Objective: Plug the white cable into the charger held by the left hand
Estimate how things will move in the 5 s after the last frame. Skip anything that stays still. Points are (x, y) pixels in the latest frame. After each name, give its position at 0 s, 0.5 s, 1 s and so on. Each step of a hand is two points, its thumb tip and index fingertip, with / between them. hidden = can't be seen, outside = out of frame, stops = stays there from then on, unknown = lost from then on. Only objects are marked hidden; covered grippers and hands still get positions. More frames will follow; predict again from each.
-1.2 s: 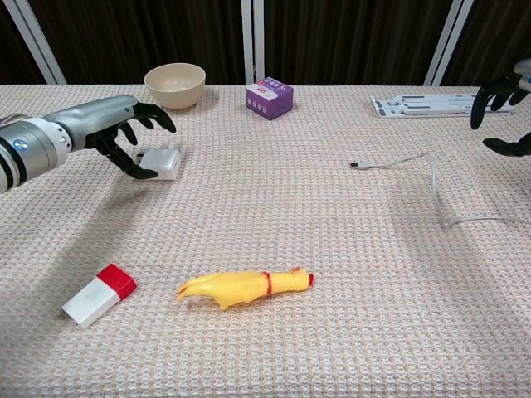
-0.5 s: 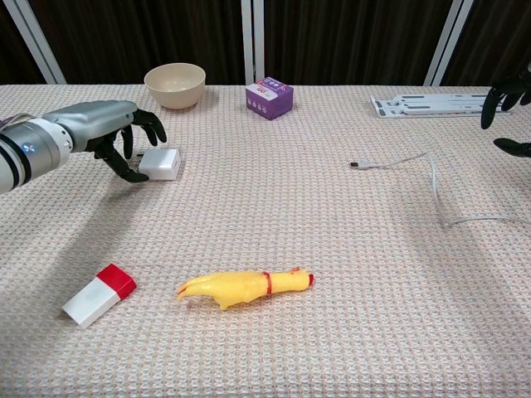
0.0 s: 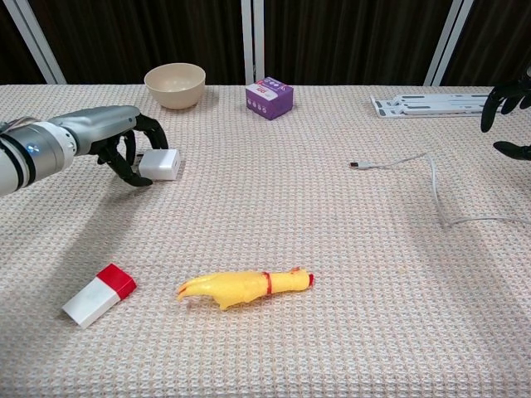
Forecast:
white charger: (159, 164) (160, 165) (161, 161) (168, 157) (176, 161) (177, 164) (176, 166) (174, 167) (172, 161) (171, 148) (180, 139)
white USB cable: (435, 189) (435, 189) (435, 189) (435, 189) (435, 189) (435, 189) (435, 189) (434, 188) (435, 182) (436, 175) (420, 179)
left robot hand: (152, 182)/(166, 152) (158, 179)/(165, 153) (164, 172)/(167, 149) (172, 168)/(173, 144) (181, 173)/(182, 148) (182, 176)/(183, 151) (181, 177)/(182, 153) (179, 178)/(180, 154) (177, 172)/(178, 148) (176, 160)/(177, 135) (185, 151)/(186, 125)
right robot hand: (494, 145)/(484, 131) (495, 144)/(485, 131) (488, 136)/(478, 123) (445, 133)/(436, 115) (378, 155)/(373, 135) (363, 171)/(362, 157) (363, 174)/(363, 162) (359, 170)/(360, 160) (353, 153)/(355, 142) (348, 133)/(349, 123) (324, 142)/(326, 132)

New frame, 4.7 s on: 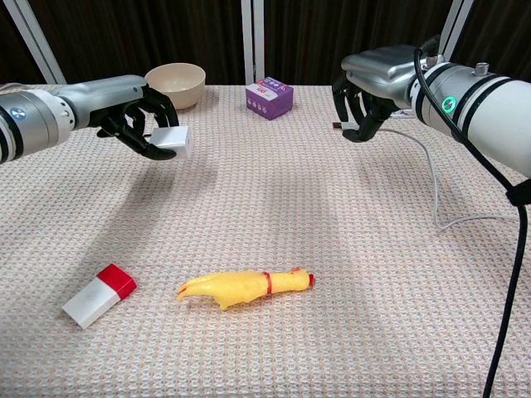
white charger: (170, 143) (186, 137) (211, 126) (223, 124) (226, 127) (228, 128) (227, 129) (227, 131) (227, 133) (225, 134) (215, 138)
white USB cable: (435, 175) (410, 182) (381, 187) (373, 185) (370, 187) (367, 187) (360, 188) (358, 188) (358, 188) (358, 189) (361, 198)
left robot hand: (175, 154)/(176, 129) (191, 149)/(193, 123) (216, 139)/(217, 112) (227, 137)/(230, 109) (230, 139)/(232, 112) (232, 141)/(236, 113) (233, 142)/(236, 114) (233, 145)/(236, 117) (233, 147)/(235, 119) (231, 148)/(233, 120) (221, 152)/(224, 125)
right robot hand: (344, 133)/(345, 123) (311, 148)/(313, 138) (272, 133)/(275, 123) (263, 131)/(265, 121) (260, 134)/(263, 124) (255, 135)/(257, 124) (251, 135)/(254, 124) (250, 137)/(252, 126) (251, 140)/(251, 125) (255, 145)/(248, 117) (270, 148)/(254, 100)

